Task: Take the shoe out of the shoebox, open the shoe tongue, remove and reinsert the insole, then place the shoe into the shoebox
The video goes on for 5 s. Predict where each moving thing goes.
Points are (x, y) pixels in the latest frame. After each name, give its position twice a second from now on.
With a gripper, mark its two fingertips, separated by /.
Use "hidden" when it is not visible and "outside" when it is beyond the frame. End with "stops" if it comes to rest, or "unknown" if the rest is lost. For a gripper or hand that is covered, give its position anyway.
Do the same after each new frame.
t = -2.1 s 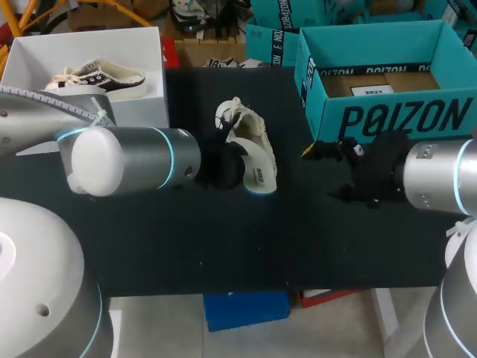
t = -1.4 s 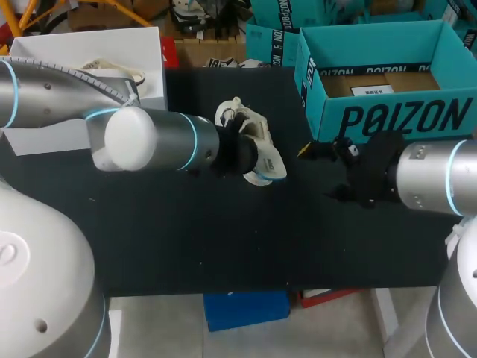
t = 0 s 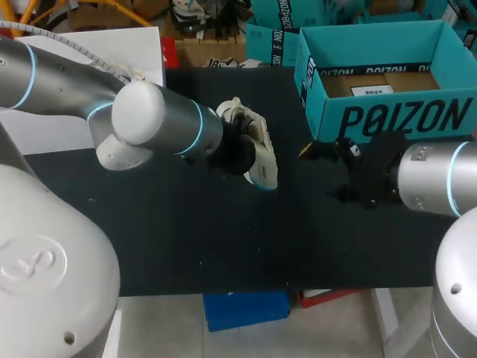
black and cream canvas sneaker: (247, 142) (247, 142) (247, 142) (247, 140) (246, 138) (246, 136) (246, 135) stops
cream insole with blue underside: (254, 155) (251, 149) (251, 147) (250, 144) (251, 142) (252, 140) (253, 139) (254, 138) (255, 136) (251, 133) (250, 134)
robot's left gripper: (255, 146)/(254, 147) (251, 138)/(250, 140) (250, 132)/(249, 134) (249, 129)/(249, 130) (243, 122)/(242, 124) (252, 115)/(247, 125) (254, 115)/(249, 126) (256, 123)/(252, 131) (256, 128)/(256, 129) (247, 124)/(246, 124) (250, 119)/(248, 122)

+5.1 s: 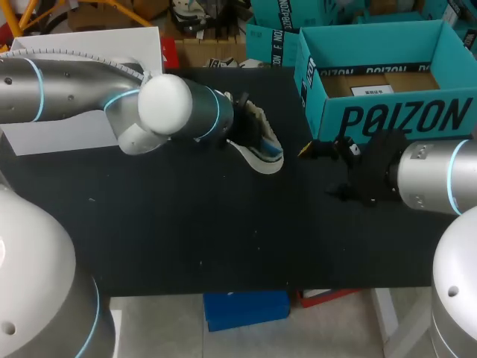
black and cream canvas sneaker: (246, 132) (246, 132) (246, 131) (247, 131) (247, 131) (247, 131) (247, 131) (247, 131) (247, 131) (249, 140) (246, 156)
cream insole with blue underside: (250, 134) (250, 134) (251, 133) (252, 131) (251, 132) (250, 133) (250, 133) (250, 133) (251, 134) (253, 142) (249, 157)
robot's left gripper: (254, 116)/(250, 124) (259, 116)/(252, 130) (259, 125)/(257, 128) (254, 124)/(253, 125) (251, 122)/(250, 123) (256, 110)/(243, 131) (246, 112)/(225, 140) (250, 121)/(229, 145) (244, 129)/(239, 134) (249, 131)/(248, 132) (246, 152)/(245, 153)

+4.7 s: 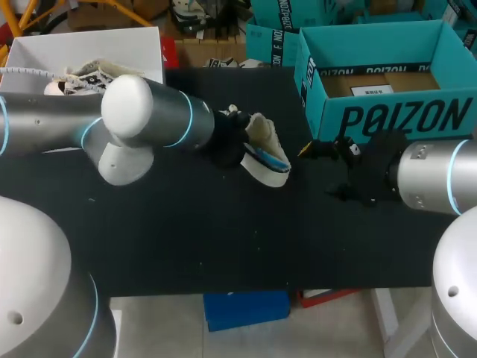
black and cream canvas sneaker: (250, 145) (243, 163) (221, 166) (220, 168) stops
cream insole with blue underside: (254, 147) (245, 164) (222, 168) (221, 171) (220, 174) (219, 176) (219, 176) (220, 173) (220, 171) stops
robot's left gripper: (251, 136)/(250, 137) (238, 155)/(237, 155) (214, 154)/(213, 154) (221, 153)/(210, 160) (233, 159)/(204, 180) (224, 173)/(199, 197) (223, 188)/(219, 193) (225, 186)/(223, 188) (227, 180)/(225, 182) (225, 176)/(223, 178) (234, 174)/(228, 181)

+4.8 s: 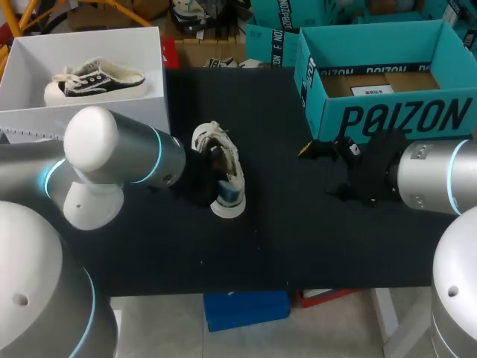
robot's left gripper: (227, 177)/(226, 179) (238, 166)/(221, 184) (239, 155)/(215, 180) (233, 157)/(214, 176) (226, 158)/(215, 169) (217, 163)/(211, 169) (220, 166)/(212, 173) (221, 171)/(220, 171) (225, 172)/(224, 172) (231, 174)/(230, 175) (229, 175)/(228, 176)

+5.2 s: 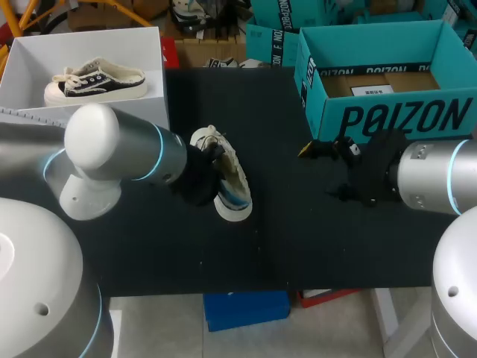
robot's left gripper: (227, 174)/(226, 174) (224, 168)/(221, 171) (227, 160)/(215, 170) (224, 162)/(215, 169) (223, 165)/(219, 170) (223, 166)/(223, 166) (229, 166)/(229, 166) (229, 169)/(227, 172) (235, 162)/(216, 180) (232, 166)/(220, 179) (234, 174)/(230, 179)

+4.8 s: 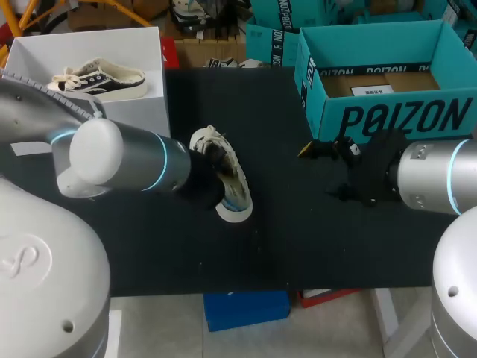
robot's left gripper: (234, 171)/(225, 181) (235, 173)/(233, 175) (246, 179)/(244, 181) (249, 167)/(233, 184) (236, 160)/(225, 174) (232, 166)/(221, 178) (229, 170)/(221, 179) (229, 173)/(228, 174) (230, 176)/(229, 177) (230, 175)/(229, 176) (228, 169)/(227, 170)

